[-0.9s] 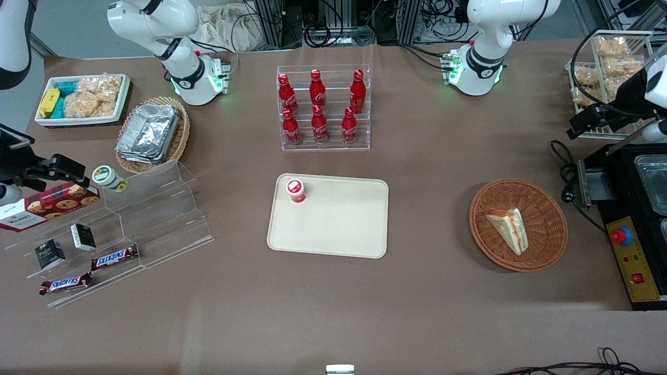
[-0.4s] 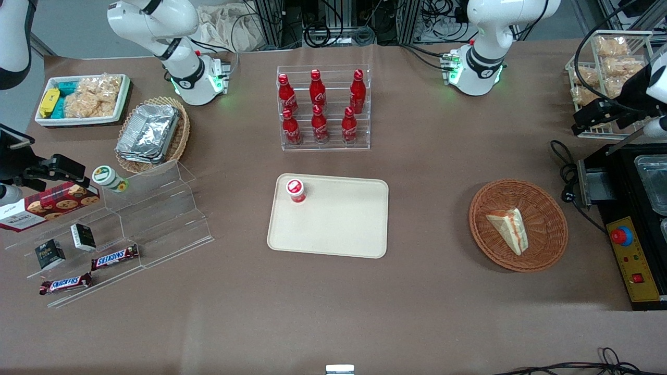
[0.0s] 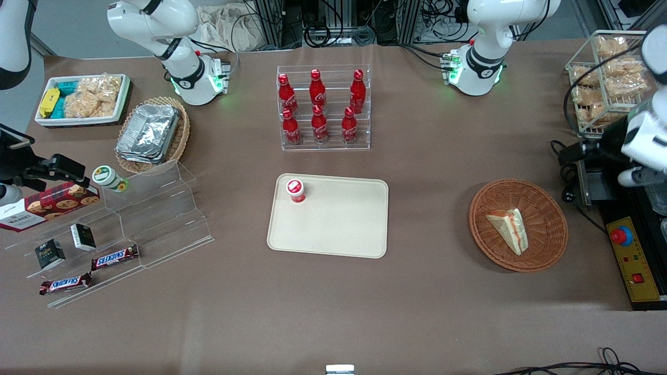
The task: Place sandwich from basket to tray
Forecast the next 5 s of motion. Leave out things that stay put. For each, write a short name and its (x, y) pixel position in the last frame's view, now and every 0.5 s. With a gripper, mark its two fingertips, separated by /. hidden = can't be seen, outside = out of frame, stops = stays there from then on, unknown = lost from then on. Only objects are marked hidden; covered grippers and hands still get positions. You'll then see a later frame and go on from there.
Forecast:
triangular wrapped sandwich: (510, 229) (510, 229) (510, 229) (510, 229) (515, 232) (515, 203) (504, 174) (437, 164) (382, 196) (367, 211) (366, 214)
gripper: (562, 169)/(599, 163) (537, 211)/(567, 201) (514, 233)/(539, 222) (503, 238)/(526, 227) (513, 237)/(522, 233) (524, 222)/(530, 220) (508, 172)/(515, 171) (429, 153)/(435, 151) (378, 194)/(383, 192) (364, 214)/(368, 212) (361, 217)/(369, 214)

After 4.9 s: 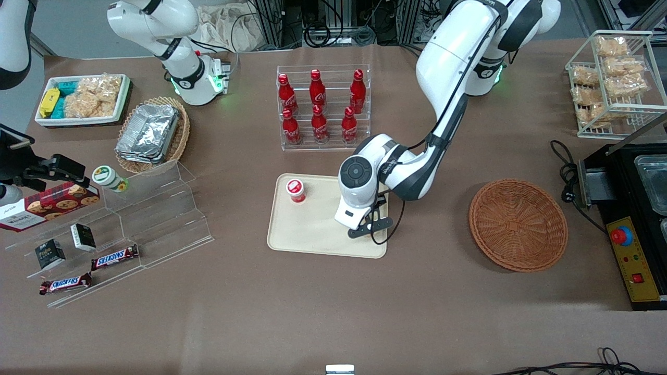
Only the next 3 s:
gripper: (362, 217)/(368, 214) (348, 222)/(373, 212) (381, 196)/(413, 177) (431, 175)/(464, 154) (507, 175)/(542, 158) (556, 173)/(595, 163) (571, 167)/(610, 159)

